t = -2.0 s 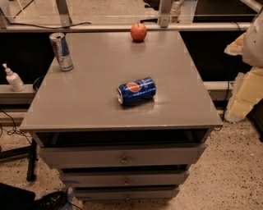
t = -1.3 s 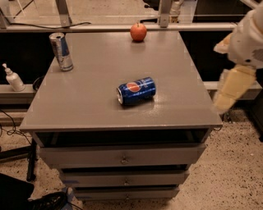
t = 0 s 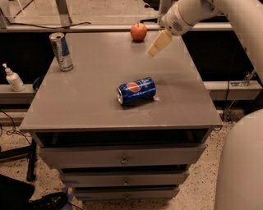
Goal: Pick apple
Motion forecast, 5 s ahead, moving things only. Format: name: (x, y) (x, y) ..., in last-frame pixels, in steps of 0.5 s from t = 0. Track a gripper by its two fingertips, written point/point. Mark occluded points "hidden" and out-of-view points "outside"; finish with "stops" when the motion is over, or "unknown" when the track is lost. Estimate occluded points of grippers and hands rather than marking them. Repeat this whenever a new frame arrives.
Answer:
red apple: (138, 32) (138, 32) (138, 32) (138, 32) (138, 32) (138, 32) (137, 32) (132, 33) (127, 33) (124, 32) (121, 31)
robot gripper with yellow fingers: (148, 55)/(160, 23) (150, 53)/(163, 23) (152, 50)/(166, 23) (152, 48)/(168, 24) (145, 46)/(165, 25) (138, 44)/(160, 26) (132, 45)/(153, 27) (128, 43)/(149, 25) (123, 45)/(144, 26) (132, 40)/(150, 20) (141, 34)/(155, 14)

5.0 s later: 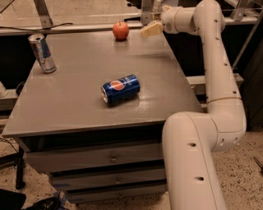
robot gripper with yellow fingers: (141, 34)/(155, 14) (144, 30)/(158, 9) (147, 26)/(162, 5) (141, 29)/(156, 4) (138, 33)/(151, 6) (140, 39)/(153, 10) (143, 42)/(155, 12) (142, 43)/(154, 12) (139, 37)/(154, 7) (136, 31)/(155, 2) (137, 31)/(156, 3)

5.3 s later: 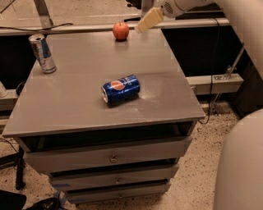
robot gripper with yellow fingers: (137, 30)/(156, 4) (131, 35)/(152, 11) (125, 40)/(148, 18) (120, 41)/(142, 21) (115, 41)/(136, 23) (110, 42)/(130, 24) (106, 42)/(127, 25) (107, 42)/(127, 25) (108, 41)/(126, 25) (109, 40)/(124, 26) (110, 39)/(122, 27)

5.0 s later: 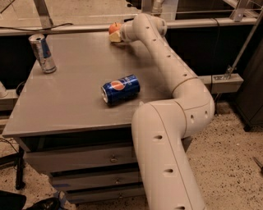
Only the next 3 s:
red apple: (117, 31) (119, 27) (124, 20) (131, 18) (138, 21) (141, 31) (140, 42)
robot gripper with yellow fingers: (110, 39)/(122, 27) (112, 35)/(125, 23) (117, 29)/(130, 16) (124, 27)/(137, 13) (131, 32)/(144, 16) (135, 42)/(148, 24) (135, 54)/(147, 35)

